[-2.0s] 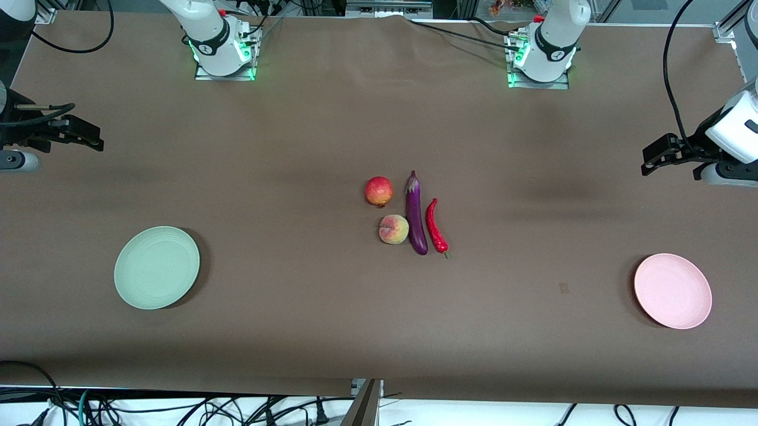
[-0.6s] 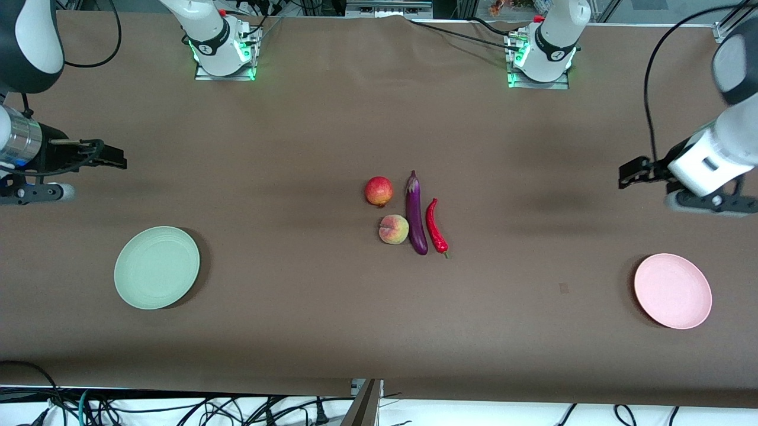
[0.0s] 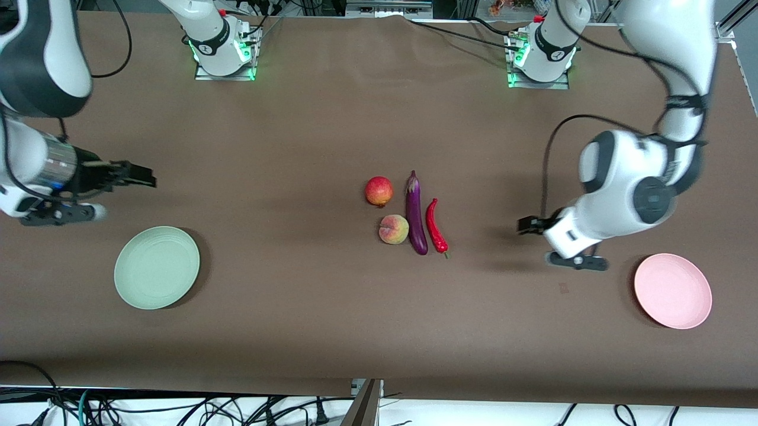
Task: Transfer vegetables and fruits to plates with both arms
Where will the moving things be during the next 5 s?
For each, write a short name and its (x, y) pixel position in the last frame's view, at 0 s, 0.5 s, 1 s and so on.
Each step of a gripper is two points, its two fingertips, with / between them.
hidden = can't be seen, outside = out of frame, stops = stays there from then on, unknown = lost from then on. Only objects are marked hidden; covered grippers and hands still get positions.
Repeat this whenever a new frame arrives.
red pomegranate: (379, 191) (379, 191) (379, 191) (379, 191) (379, 191) (379, 191) (379, 191) (381, 193) (366, 197) (297, 211) (164, 245)
red chili pepper: (435, 227) (435, 227) (435, 227) (437, 228) (462, 233) (526, 241) (590, 250) hidden hidden hidden (661, 286)
robot's left gripper: (522, 230)/(556, 235) (454, 245)/(484, 238) (435, 254)/(456, 243) (438, 253)/(447, 249) (454, 258)/(463, 255) (510, 263)/(521, 263) (568, 271)/(580, 277) (631, 287)/(641, 295) (649, 296)/(658, 305) (643, 291)/(655, 302) (638, 286)/(667, 312)
robot's right gripper: (112, 187)/(152, 184) (192, 204)/(230, 203) (279, 213)/(312, 212) (331, 212)/(363, 210) (357, 204)/(388, 200) (367, 202)/(397, 198) (367, 202)/(397, 198) (365, 197)/(394, 193) (369, 195)/(394, 191) (280, 218)/(308, 212) (146, 252)/(173, 241)

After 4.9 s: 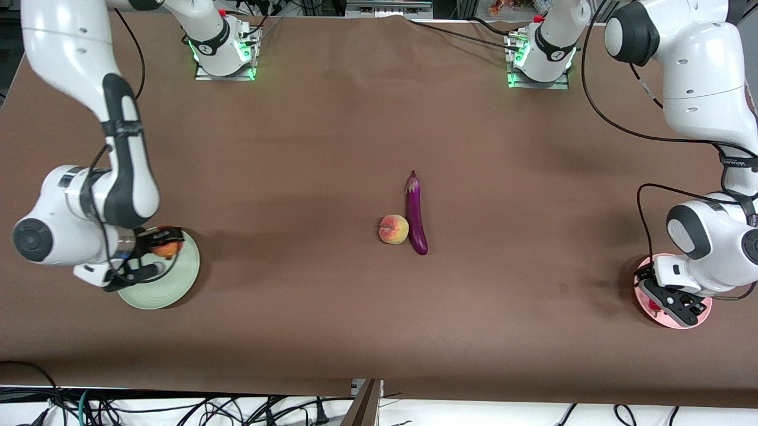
red pomegranate: (166, 243) (154, 256) (144, 259) hidden hidden hidden (140, 245) stops
yellow-pink peach: (393, 228) (393, 228) (393, 228) (393, 228) (393, 228) (393, 228) (393, 228) (393, 228) (393, 228) (394, 229) (380, 237)
purple eggplant: (416, 214) (416, 214) (416, 214) (416, 214) (416, 214) (424, 217) (449, 223) (539, 246) (629, 269) (691, 286) (694, 289)
robot's left gripper: (638, 287)/(665, 311) (627, 274)/(657, 299) (567, 259)/(600, 274) (474, 241)/(506, 247) (404, 197)/(435, 203) (407, 202)/(425, 205) (438, 206)/(450, 207) (542, 224)/(555, 226) (644, 251)/(658, 257) (705, 267)/(719, 275) (702, 277)/(715, 285)
robot's right gripper: (154, 249)/(181, 238) (140, 266)/(167, 255) (124, 272)/(154, 259) (149, 271)/(180, 259) (204, 266)/(235, 257) (242, 259)/(273, 254) (289, 251)/(321, 250) (353, 233)/(384, 237) (371, 231)/(401, 234) (381, 230)/(411, 232) (383, 235)/(408, 235)

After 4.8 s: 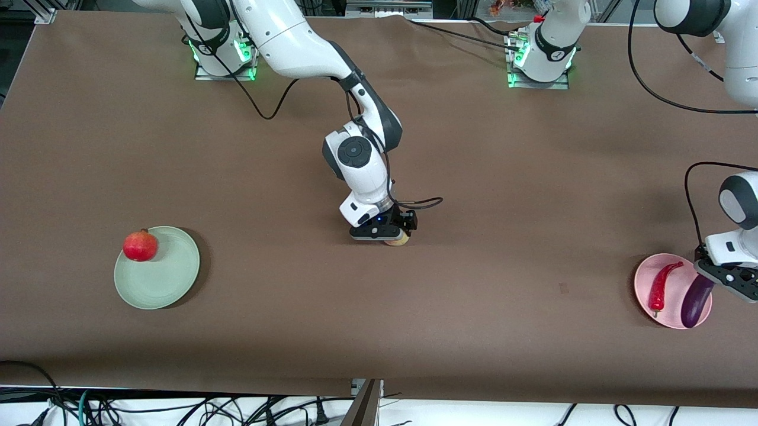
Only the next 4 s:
yellow-pink peach: (396, 231) (350, 248) (294, 251) (236, 251) (179, 251) stops
purple eggplant: (700, 290) (682, 288) stops
robot's left gripper: (702, 273)/(715, 281) (690, 278)/(712, 293) (676, 265)/(710, 291) (641, 229)/(679, 251) (622, 185)/(671, 201) (632, 167)/(682, 167) (626, 160)/(674, 160) stops
robot's right gripper: (383, 234)/(408, 234) (348, 247)/(374, 249) (220, 266)/(247, 259) (152, 258)/(178, 248) (150, 266)/(181, 254) (136, 264)/(172, 254) (116, 225)/(157, 221) (85, 162)/(131, 154) (75, 142)/(122, 136)

